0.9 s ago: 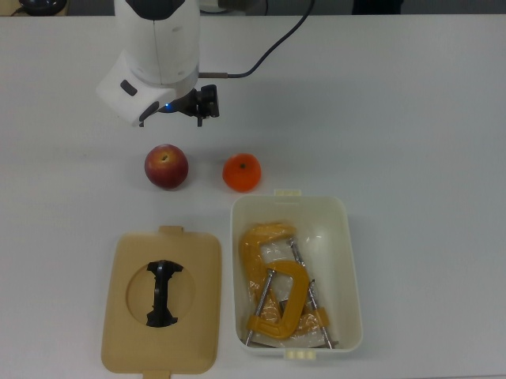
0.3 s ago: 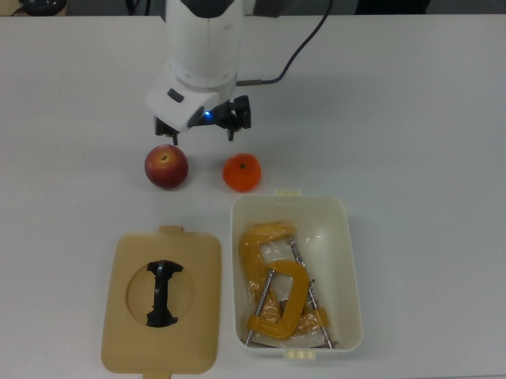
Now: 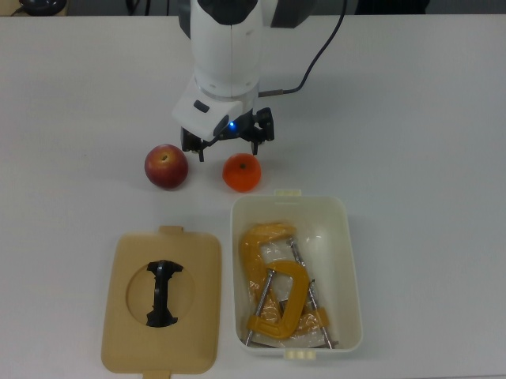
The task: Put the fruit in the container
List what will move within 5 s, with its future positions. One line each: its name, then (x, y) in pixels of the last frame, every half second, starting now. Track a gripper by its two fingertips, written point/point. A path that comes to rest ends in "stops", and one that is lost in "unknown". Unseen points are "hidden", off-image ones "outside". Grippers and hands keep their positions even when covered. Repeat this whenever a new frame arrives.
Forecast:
orange mandarin: (242, 172) (242, 172) (243, 172) (244, 170) (248, 172) (252, 191) (256, 233) (257, 249) stops
gripper: (205, 158)/(253, 152) (214, 165)/(260, 158) (224, 172)/(267, 164) (228, 172)/(263, 166) (226, 167)/(268, 161) (232, 195)/(278, 191) (231, 207)/(287, 202) (192, 160)/(244, 159) (138, 148)/(187, 152) (136, 148)/(184, 151) (144, 160)/(185, 161)

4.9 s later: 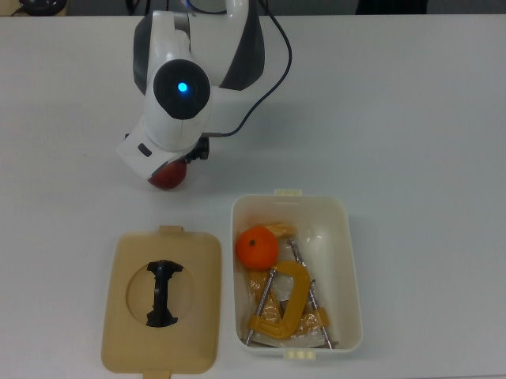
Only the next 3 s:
red apple: (165, 167) (170, 173) (199, 193) (247, 235) (275, 286) (290, 321) (290, 321)
gripper: (143, 159)/(188, 160) (145, 165)/(187, 165) (166, 179)/(215, 177) (230, 219)/(281, 215) (227, 201)/(284, 197) (168, 118)/(225, 115) (128, 107)/(184, 108)

